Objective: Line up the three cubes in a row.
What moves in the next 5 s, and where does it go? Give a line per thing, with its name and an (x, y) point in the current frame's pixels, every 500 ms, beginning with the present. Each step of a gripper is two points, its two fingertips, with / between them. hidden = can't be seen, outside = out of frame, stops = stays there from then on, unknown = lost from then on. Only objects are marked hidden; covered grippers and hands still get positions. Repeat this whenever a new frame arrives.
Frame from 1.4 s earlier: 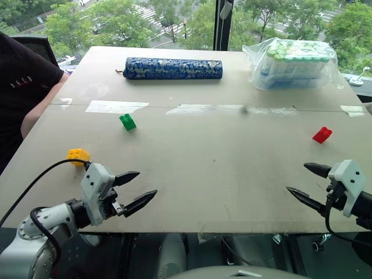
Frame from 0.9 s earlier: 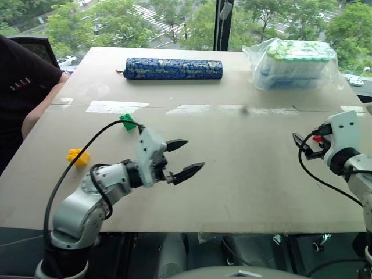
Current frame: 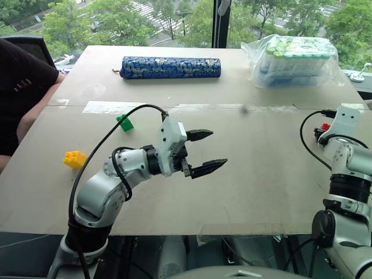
red toy block: (323, 131) (297, 135) (262, 142) (228, 150) (228, 151) (230, 151) (233, 151) stops
green toy block: (125, 123) (123, 123) (123, 123) (122, 123) (122, 123) (123, 123) (129, 121) (128, 119) (168, 139) (197, 152) (201, 151)
yellow toy block: (75, 159) (73, 161) (73, 161) (72, 162) (72, 162) (74, 160) (80, 156) (79, 157) (81, 155) (79, 157) (82, 155)
left gripper: (213, 133)/(228, 159) (201, 140)/(214, 167) (187, 151)/(199, 178) (173, 162)/(184, 189) (173, 159)/(186, 186) (156, 144)/(175, 162) (115, 122)/(139, 124) (118, 118)/(133, 116) (166, 136)/(172, 143) (195, 146)/(198, 157) (199, 145)/(202, 156)
right gripper: (329, 128)/(316, 129) (300, 131)/(291, 136) (264, 137)/(261, 146) (228, 143)/(230, 156) (228, 143)/(229, 158) (228, 136)/(232, 160) (236, 129)/(232, 161) (244, 125)/(236, 160) (257, 138)/(247, 169) (272, 149)/(261, 180) (278, 154)/(265, 185)

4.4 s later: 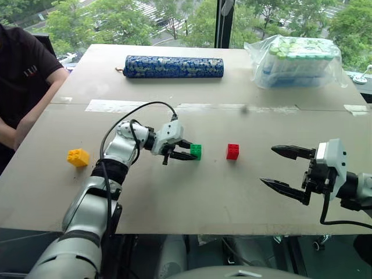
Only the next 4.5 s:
yellow toy block: (78, 158) (81, 156) (81, 156) (77, 158) (78, 157) (78, 154) (138, 149) (166, 149) stops
left gripper: (195, 146)/(198, 158) (199, 145)/(201, 156) (201, 139)/(201, 159) (139, 126)/(155, 139) (96, 139)/(116, 144) (70, 155)/(85, 152) (136, 145)/(142, 153) (165, 142)/(168, 154) (168, 142)/(171, 155) (171, 142)/(171, 160)
right gripper: (271, 148)/(260, 178) (277, 153)/(264, 184) (279, 152)/(266, 183) (264, 144)/(255, 176) (253, 142)/(247, 175) (248, 143)/(243, 176) (261, 147)/(253, 179) (269, 151)/(258, 183) stops

